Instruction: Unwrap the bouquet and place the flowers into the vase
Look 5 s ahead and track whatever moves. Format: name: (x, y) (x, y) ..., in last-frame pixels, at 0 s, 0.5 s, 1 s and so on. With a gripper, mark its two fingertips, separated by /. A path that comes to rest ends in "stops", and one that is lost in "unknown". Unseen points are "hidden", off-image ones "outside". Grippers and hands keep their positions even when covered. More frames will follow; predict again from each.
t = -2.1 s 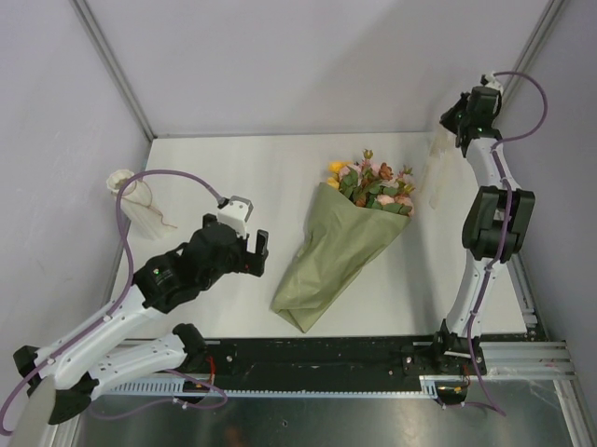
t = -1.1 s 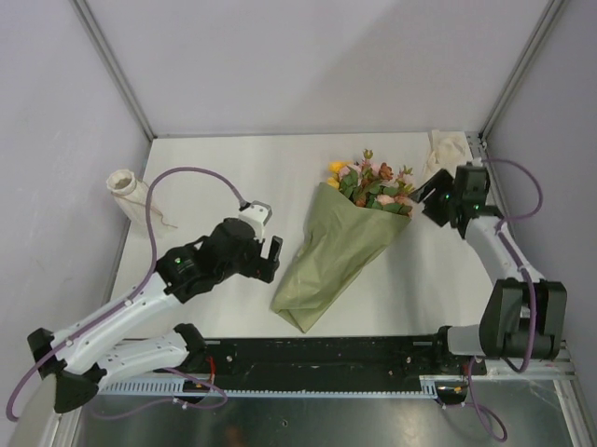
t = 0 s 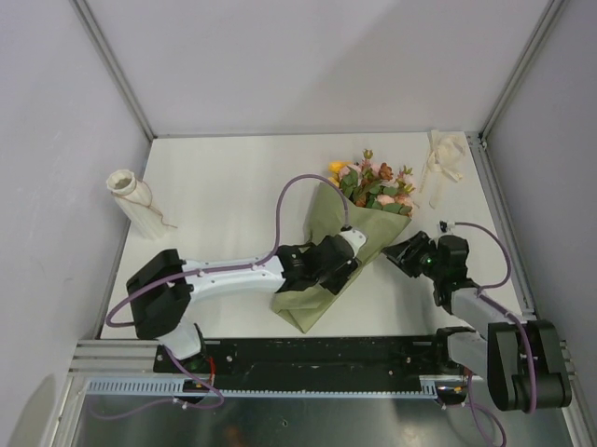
green and peach wrapping paper: (337, 251) (337, 251) (337, 251) (332, 251) (324, 249) (313, 246) (312, 246) (304, 234) (304, 225) stops
yellow flower stem: (326, 213) (326, 213) (326, 213) (326, 213) (326, 213) (326, 213) (326, 213) (320, 203) (317, 194) stops
pink flower stem: (340, 210) (340, 210) (340, 210) (340, 210) (340, 210) (340, 210) (340, 210) (335, 201) (330, 192) stops
rust-brown flower stem: (355, 207) (355, 207) (355, 207) (355, 207) (355, 207) (355, 207) (355, 207) (349, 196) (343, 187) stops
leafy pale peach flower stem: (370, 212) (370, 212) (370, 212) (370, 212) (370, 212) (370, 212) (370, 212) (364, 202) (358, 192) stops
robot's left gripper: (328, 267)/(343, 280) (330, 273)/(344, 286) (338, 276)/(339, 277) (332, 261)/(332, 261) (278, 236)/(278, 236) (217, 237)/(239, 230) (246, 252)/(269, 249) (245, 253)/(268, 248) (253, 215)/(277, 209) (281, 219)/(303, 217) (293, 233)/(311, 232)
robot's right gripper: (384, 248)/(388, 254) (381, 251)/(385, 256) (379, 252)/(383, 257) (379, 253)/(382, 258) (383, 249)/(387, 254) (379, 248)/(386, 258) (367, 243)/(371, 252) (362, 231)/(363, 234) (362, 206)/(363, 211) (366, 201)/(376, 214) (376, 217)/(391, 225)

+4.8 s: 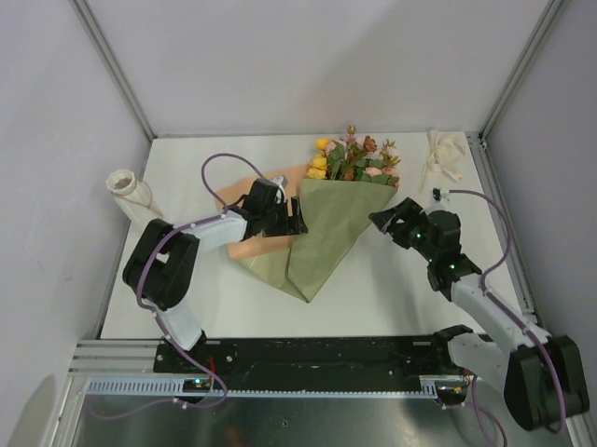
green and peach wrapping paper: (304, 225) (304, 225) (302, 226) (322, 236) (327, 239) (327, 239) (327, 239) (327, 239) (326, 242) (323, 246) (322, 248)
robot's left gripper: (286, 232)/(307, 230) (308, 233)/(320, 233) (334, 244)/(349, 248) (364, 274)/(379, 282) (344, 268)/(361, 277) (258, 230)/(292, 239) (208, 250)/(243, 259) (201, 251)/(237, 259) stops
robot's right gripper: (372, 215)/(385, 225) (378, 219)/(394, 227) (384, 222)/(400, 230) (400, 213)/(417, 222) (388, 215)/(403, 224) (342, 231)/(355, 233) (320, 240)/(331, 241) (301, 257)/(310, 255) (279, 306)/(289, 295) (274, 329)/(285, 319) (263, 320)/(272, 314)

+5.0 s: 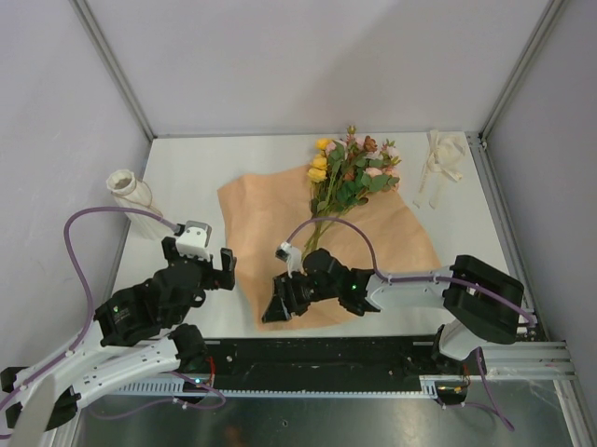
yellow flower stem: (317, 194) (317, 194) (317, 194) (317, 194) (317, 194) (317, 194) (317, 194) (315, 193) (314, 191) (311, 186) (294, 171)
robot's left gripper: (198, 250)/(234, 257) (198, 250)/(234, 257) (198, 250)/(234, 257) (204, 250)/(239, 258) (206, 255)/(241, 263) (200, 256)/(234, 262) (199, 256)/(233, 262) (197, 256)/(232, 262) (196, 256)/(231, 261) (196, 256)/(230, 261) (209, 256)/(241, 259)
robot's right gripper: (263, 319)/(271, 313) (265, 318)/(271, 316) (271, 313)/(281, 311) (314, 245)/(326, 246) (331, 221)/(337, 223) (315, 213)/(321, 215) (314, 215)/(321, 217) (312, 218)/(319, 219) (313, 215)/(317, 215) (315, 214)/(315, 214) (302, 200)/(302, 200)

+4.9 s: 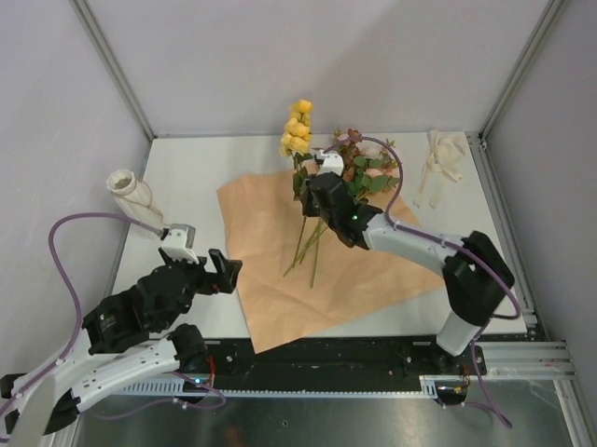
yellow flower stem: (299, 166) (259, 203) (237, 209) (238, 187) (124, 109) (71, 81) (71, 81) (99, 106) (98, 134) (102, 135) (103, 135)
robot's left gripper: (208, 258)/(240, 261) (238, 242)/(267, 245) (254, 235)/(265, 236) (249, 226)/(249, 226) (167, 155)/(167, 155) (79, 98)/(79, 98) (79, 95)/(79, 95) (101, 131)/(112, 127) (77, 148)/(116, 126) (99, 154)/(140, 138) (226, 207)/(255, 215)
robot's right gripper: (304, 198)/(304, 198) (280, 241)/(280, 241) (265, 258)/(265, 258) (256, 277)/(277, 256) (284, 277)/(307, 255) (298, 280)/(321, 259) (306, 282)/(329, 261) (312, 278)/(336, 259) (338, 253)/(364, 247) (348, 242)/(371, 247) (343, 242)/(360, 246)

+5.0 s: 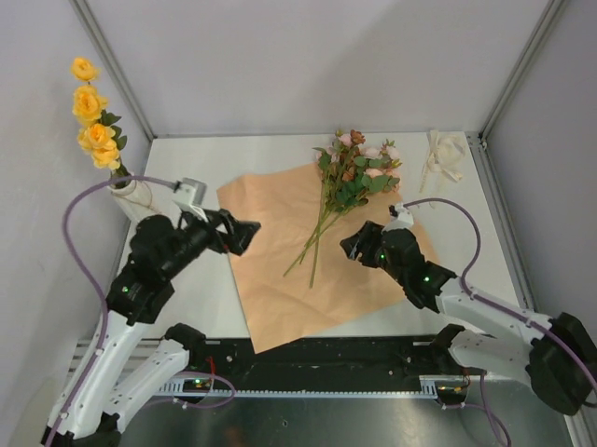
pink flower stem: (327, 193) (327, 193) (327, 193) (327, 192) (324, 190) (320, 191) (319, 192) (315, 191) (296, 189) (272, 192) (255, 190)
robot's left gripper: (231, 214)/(259, 223) (236, 250)/(263, 259) (233, 249)/(260, 258) (232, 249)/(260, 258) (230, 249)/(258, 257) (229, 249)/(257, 257) (228, 249)/(257, 257) (228, 249)/(257, 255) (258, 222)/(284, 217) (269, 211)/(285, 207) (271, 211)/(271, 211)
robot's right gripper: (342, 242)/(358, 246) (318, 236)/(328, 238) (312, 217)/(320, 219) (321, 221)/(322, 222) (323, 217)/(323, 217) (321, 218)/(322, 218) (320, 220)/(320, 220) (315, 217)/(315, 217) (303, 222)/(303, 222) (286, 235)/(286, 235) (273, 253)/(280, 249)

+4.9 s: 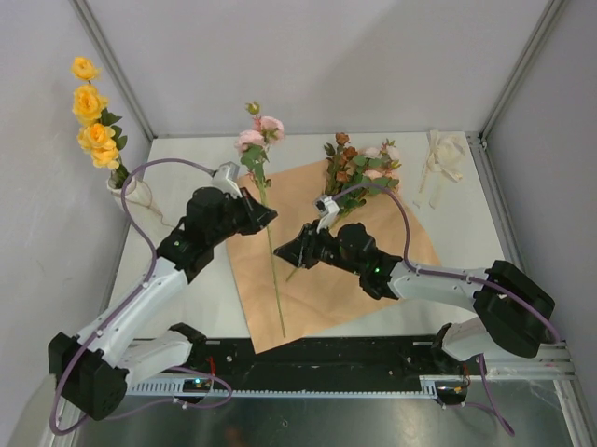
pink flower stem: (265, 197) (190, 140) (135, 111) (79, 83) (53, 74) (98, 108) (117, 116) stops
robot's left gripper: (274, 212)/(274, 212) (206, 172)/(206, 172) (95, 120)/(95, 120) (49, 89)/(49, 89) (59, 83)/(59, 83) (93, 134)/(105, 128) (81, 157)/(120, 137) (173, 173)/(207, 171) (234, 225)/(261, 232) (233, 239)/(259, 245) (235, 242)/(261, 248)
robot's right gripper: (275, 251)/(279, 249) (277, 266)/(297, 254) (286, 268)/(307, 255) (289, 270)/(310, 258) (297, 272)/(318, 259) (304, 269)/(325, 257) (314, 258)/(337, 253) (334, 239)/(356, 247) (341, 231)/(356, 238) (340, 218)/(350, 225) (335, 213)/(342, 220)

